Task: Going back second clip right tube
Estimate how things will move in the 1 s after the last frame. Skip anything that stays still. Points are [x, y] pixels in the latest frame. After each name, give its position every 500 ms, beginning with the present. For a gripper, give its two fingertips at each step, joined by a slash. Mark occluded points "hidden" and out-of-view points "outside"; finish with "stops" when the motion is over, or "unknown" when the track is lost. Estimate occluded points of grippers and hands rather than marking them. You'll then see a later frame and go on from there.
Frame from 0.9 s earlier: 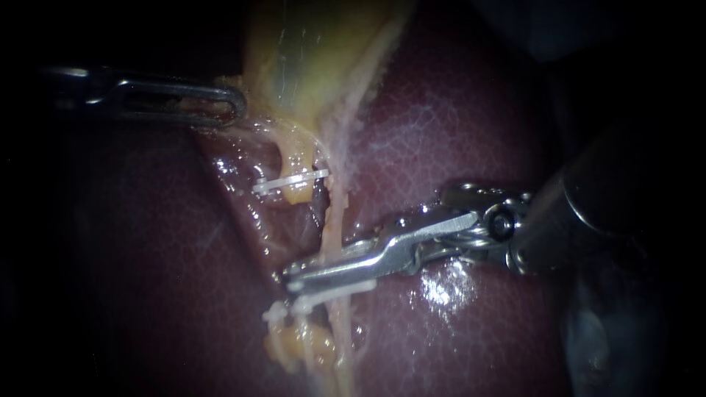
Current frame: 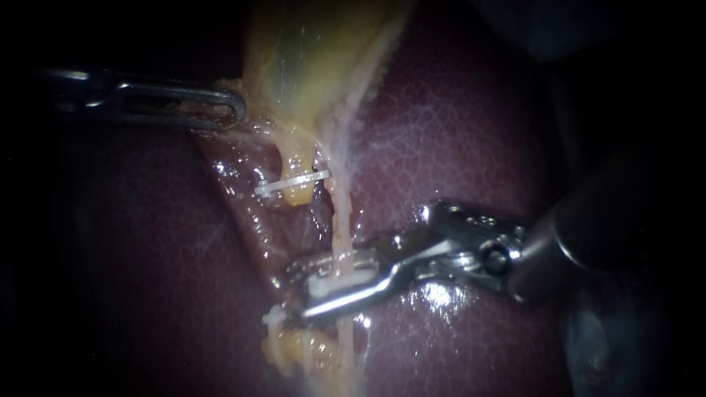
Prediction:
right gripper: [290, 269]/[302, 316] [353, 238]/[346, 309] [429, 179]/[429, 255]

